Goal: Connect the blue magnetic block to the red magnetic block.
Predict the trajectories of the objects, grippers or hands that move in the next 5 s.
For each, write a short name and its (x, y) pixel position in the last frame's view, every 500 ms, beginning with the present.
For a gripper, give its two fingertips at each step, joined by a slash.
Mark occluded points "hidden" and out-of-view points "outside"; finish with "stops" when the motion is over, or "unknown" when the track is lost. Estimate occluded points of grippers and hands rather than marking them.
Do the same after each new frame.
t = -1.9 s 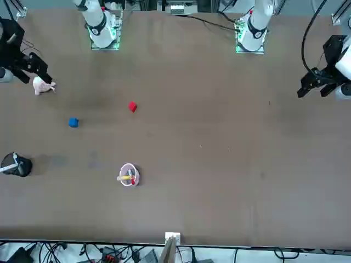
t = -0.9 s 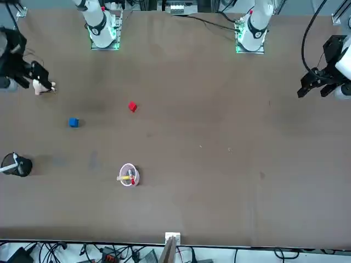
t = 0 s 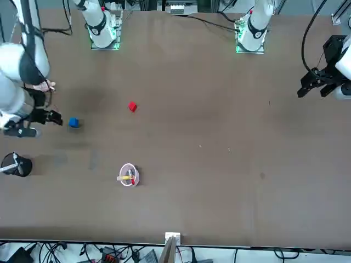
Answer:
blue magnetic block: (73, 123) (73, 123) (73, 123) (73, 123) (73, 123) (74, 123) (76, 125) (79, 128) (82, 130) (90, 133) (95, 133)
left gripper: (61, 124)/(44, 123) (69, 126)/(53, 126) (75, 127)/(61, 128) (78, 125)/(65, 126) (79, 124)/(67, 125) (79, 123)/(69, 124) (81, 125)/(72, 126) (84, 127)/(75, 128) (87, 130)/(78, 131) (95, 132)/(86, 133) (100, 133)/(91, 134)

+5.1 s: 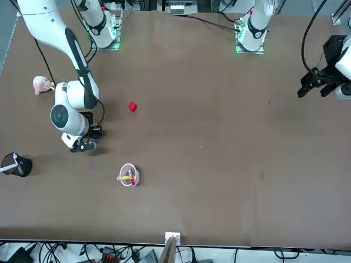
red magnetic block: (133, 107) (133, 107) (133, 107) (133, 107) (133, 107) (133, 107) (133, 107) (133, 107) (132, 107) (130, 109) (126, 116)
left gripper: (100, 133)/(92, 134) (101, 133)/(91, 134) (103, 133)/(89, 134) (109, 126)/(94, 127) (125, 119)/(112, 117) (137, 113)/(126, 108) (139, 110)/(128, 105) (138, 109)/(128, 104) (136, 109)/(128, 104) (134, 111)/(127, 106) (129, 119)/(123, 113)

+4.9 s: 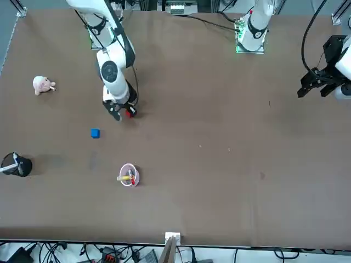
red magnetic block: (129, 113) (118, 124) (108, 133) (105, 137) (105, 137) (103, 136) (103, 136) stops
left gripper: (132, 116)/(126, 110) (119, 128)/(116, 120) (108, 138)/(107, 128) (105, 142)/(105, 133) (104, 142)/(104, 132) (103, 141)/(103, 132) (103, 141)/(103, 131) (101, 140)/(102, 131) (100, 141)/(101, 130) (99, 145)/(100, 130) (95, 149)/(96, 132)

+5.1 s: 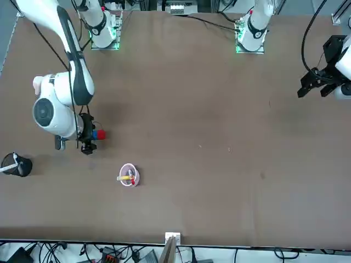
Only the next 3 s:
left gripper: (93, 150)/(94, 133) (88, 151)/(86, 133) (76, 145)/(66, 135) (62, 130)/(49, 124) (50, 113)/(31, 108) (45, 91)/(22, 89) (46, 79)/(22, 78)

